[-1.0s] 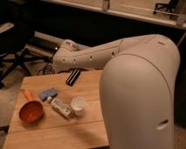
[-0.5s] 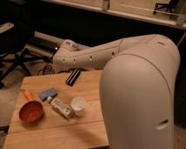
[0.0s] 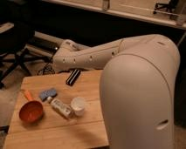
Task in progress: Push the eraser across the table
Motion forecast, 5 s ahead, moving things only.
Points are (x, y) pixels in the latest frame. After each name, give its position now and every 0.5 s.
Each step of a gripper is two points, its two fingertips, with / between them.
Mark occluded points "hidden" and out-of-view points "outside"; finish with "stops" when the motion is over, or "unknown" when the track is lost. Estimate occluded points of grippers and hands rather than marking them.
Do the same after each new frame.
robot's right gripper: (58, 67)/(61, 68) (58, 67)/(61, 68) (58, 67)/(61, 68) (58, 67)/(61, 68) (68, 58)/(70, 58) (72, 56)/(74, 57) (73, 59)/(75, 59) (73, 61)/(75, 61) (72, 63)/(74, 63) (74, 65)/(75, 65) (75, 67)/(77, 67)

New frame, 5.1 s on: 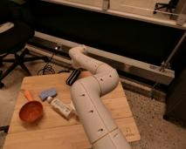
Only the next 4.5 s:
black eraser with white stripes: (73, 77) (73, 79) (70, 85) (69, 89) (68, 90) (68, 91) (68, 91) (68, 93) (72, 103) (79, 121)
white bottle: (61, 108) (61, 108) (61, 108) (61, 108) (61, 108) (61, 108) (61, 108) (61, 108) (59, 110) (57, 112)
white cup: (78, 106) (78, 106) (78, 106) (78, 106) (78, 106) (78, 106) (78, 106) (78, 106) (80, 108) (90, 118)
robot's right gripper: (75, 67)/(77, 68) (73, 68)/(75, 68) (72, 75)/(74, 75) (72, 84)/(74, 83) (69, 87)/(71, 87) (68, 77)/(70, 77) (62, 78)/(64, 78) (61, 84)/(63, 84) (67, 100)/(69, 100) (76, 117)/(78, 117)

